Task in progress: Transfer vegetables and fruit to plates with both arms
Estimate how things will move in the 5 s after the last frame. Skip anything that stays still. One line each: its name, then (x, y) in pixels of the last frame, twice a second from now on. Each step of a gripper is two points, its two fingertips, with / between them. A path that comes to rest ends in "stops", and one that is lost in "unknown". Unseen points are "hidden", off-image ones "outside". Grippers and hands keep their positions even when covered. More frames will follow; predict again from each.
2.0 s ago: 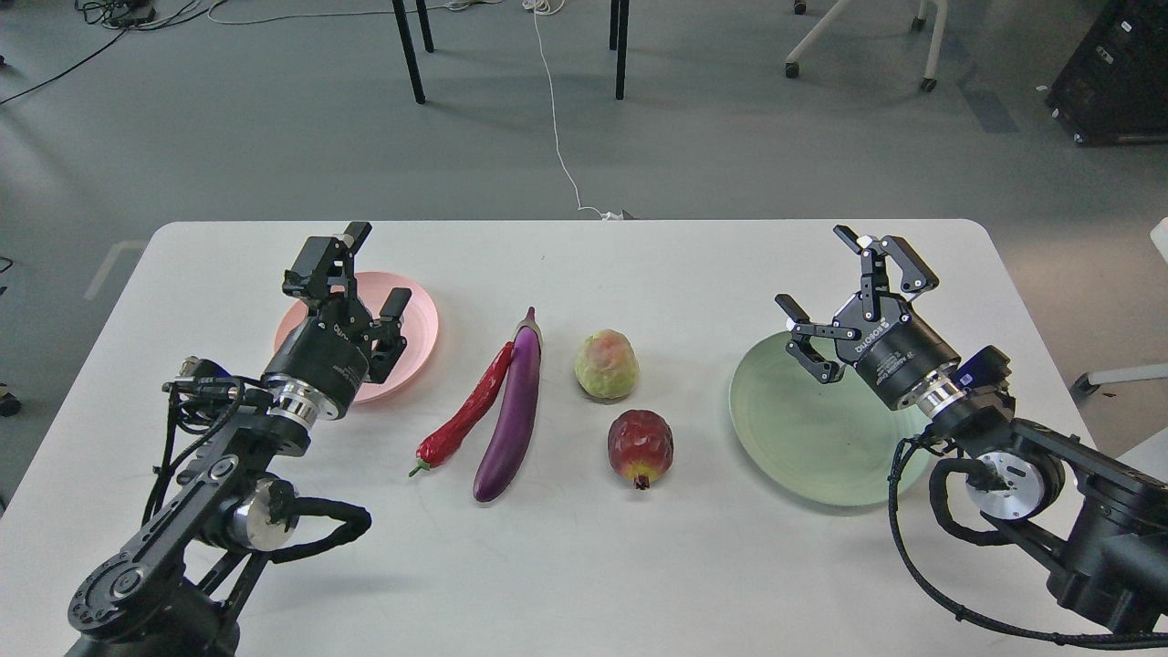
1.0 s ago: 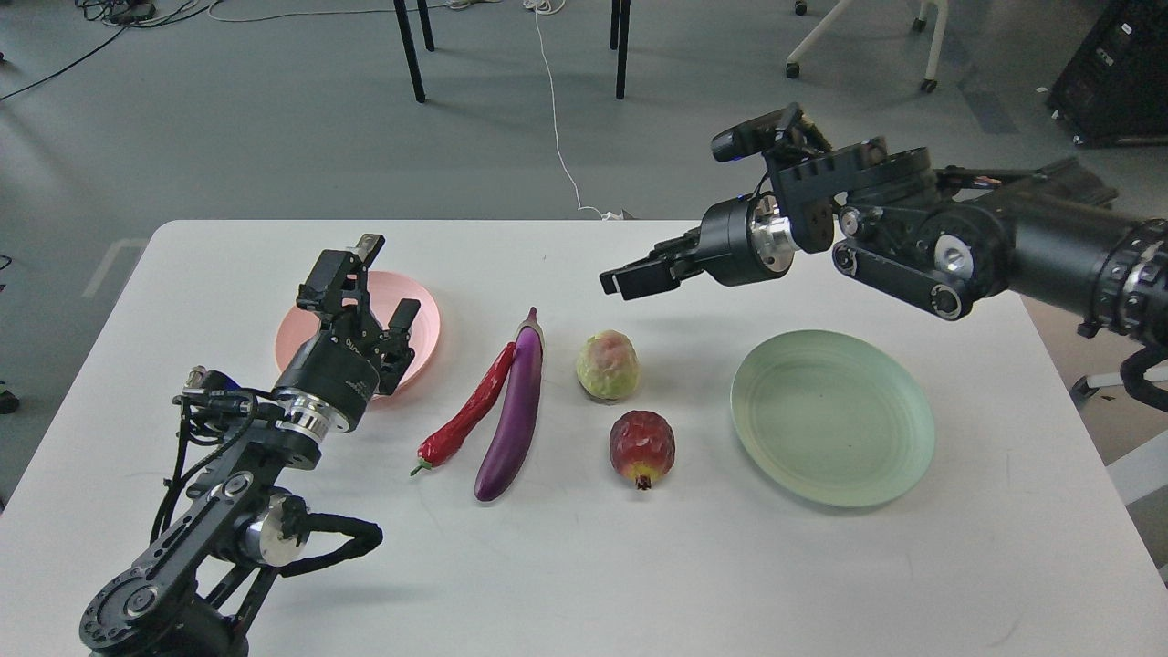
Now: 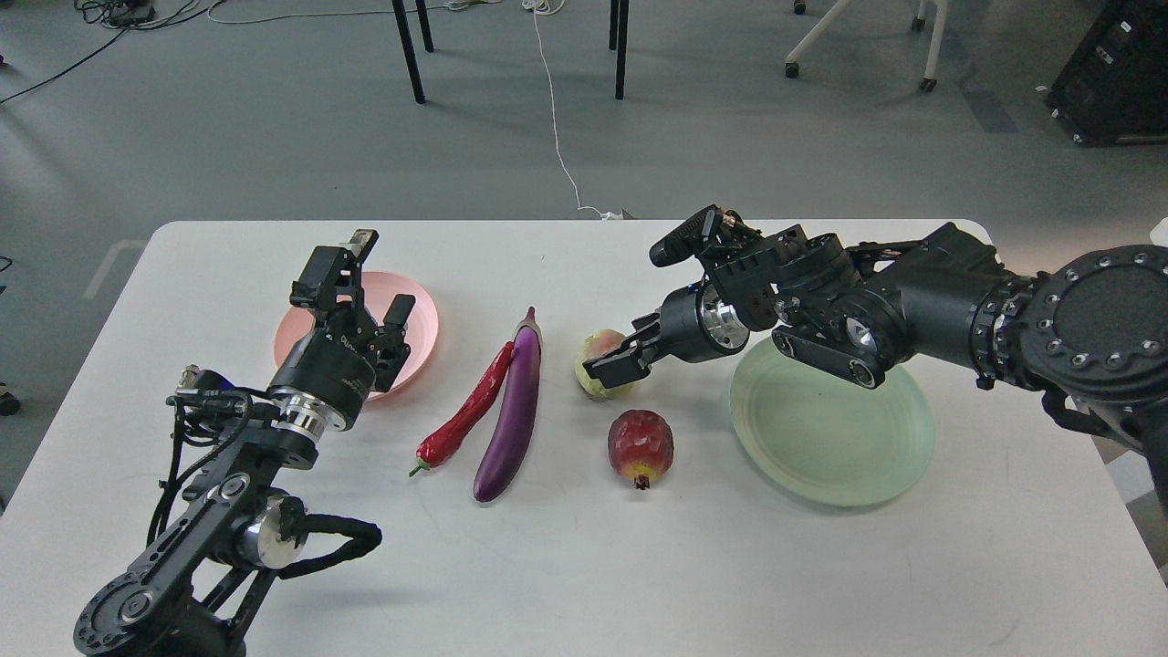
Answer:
green-pink peach: (606, 365) (606, 365) (606, 365) (682, 364) (759, 364) (818, 367) stops
dark red pomegranate: (641, 447) (641, 447) (641, 447) (641, 447) (641, 447) (641, 447) (641, 447) (641, 447) (640, 448) (664, 401) (841, 421)
robot's right gripper: (590, 372)/(636, 334) (588, 371)/(632, 335) (592, 366)/(620, 344) (580, 345)/(603, 326) (743, 308)/(763, 284) (806, 380)/(846, 337) (731, 364)/(768, 314) (624, 433)/(659, 383) (618, 459)/(636, 432) (649, 399)/(667, 372) (824, 439)/(852, 394)

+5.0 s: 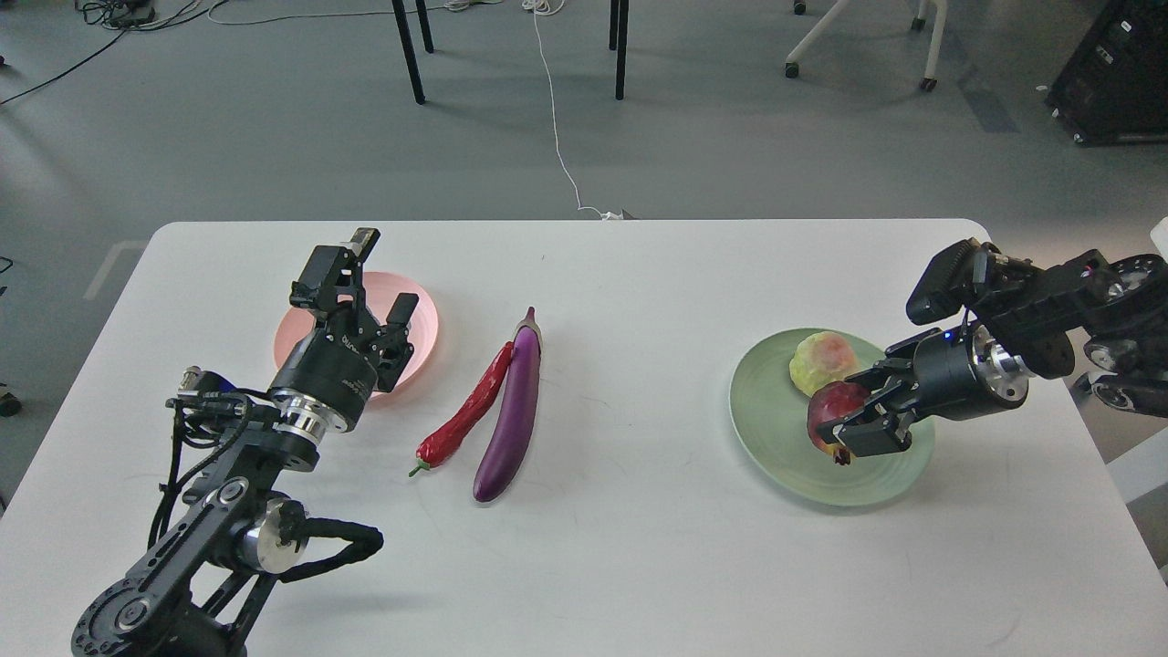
dark red pomegranate: (841, 420) (841, 450) (839, 461) stops
purple eggplant: (513, 411) (513, 411) (513, 411) (513, 411) (513, 411) (513, 411) (513, 411) (545, 381) (402, 303) (337, 321) (369, 335)
robot's left gripper: (378, 234)/(419, 293) (378, 232)/(418, 292) (352, 204)/(394, 264) (566, 308)/(519, 304) (572, 378)/(508, 363) (554, 406)/(492, 392) (531, 420)/(514, 416) (541, 410)/(533, 408) (428, 304)/(418, 303) (357, 330)/(315, 330) (354, 323)/(289, 323)
robot's right gripper: (822, 435)/(849, 392) (811, 406)/(849, 359) (841, 152)/(828, 222) (980, 184)/(915, 249) (981, 189)/(917, 254) (980, 201)/(916, 265) stops

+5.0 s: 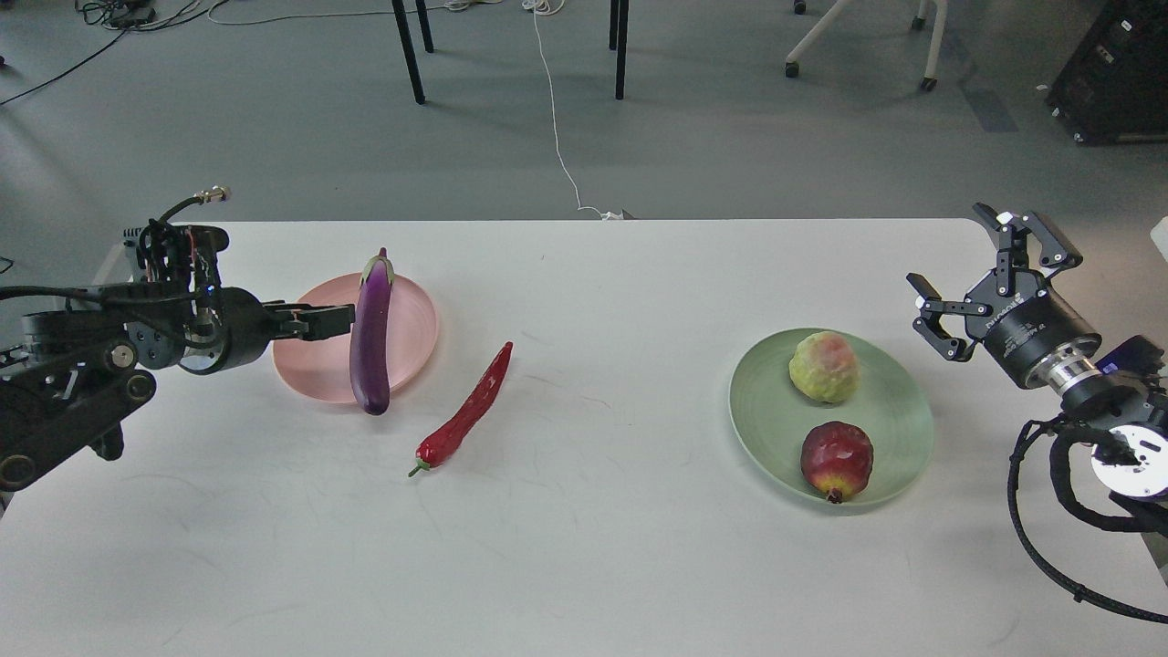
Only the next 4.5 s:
red chili pepper: (467, 412) (467, 412) (467, 412) (468, 411) (469, 402) (471, 394) (354, 333) (301, 336) (325, 343) (325, 343)
robot's left gripper: (352, 320)/(287, 319) (499, 325)/(440, 303) (495, 401)/(446, 363) (486, 420)/(447, 390) (478, 422)/(469, 416) (481, 404)/(475, 401) (364, 314)/(356, 314) (307, 311)/(261, 316) (388, 186)/(346, 224) (347, 136)/(374, 206)
robot's right gripper: (977, 208)/(915, 272) (977, 209)/(914, 272) (977, 214)/(915, 277) (979, 215)/(916, 278) (978, 215)/(916, 278) (978, 214)/(916, 277) (976, 214)/(914, 277) (973, 216)/(911, 279) (974, 189)/(910, 253) (950, 170)/(886, 237)

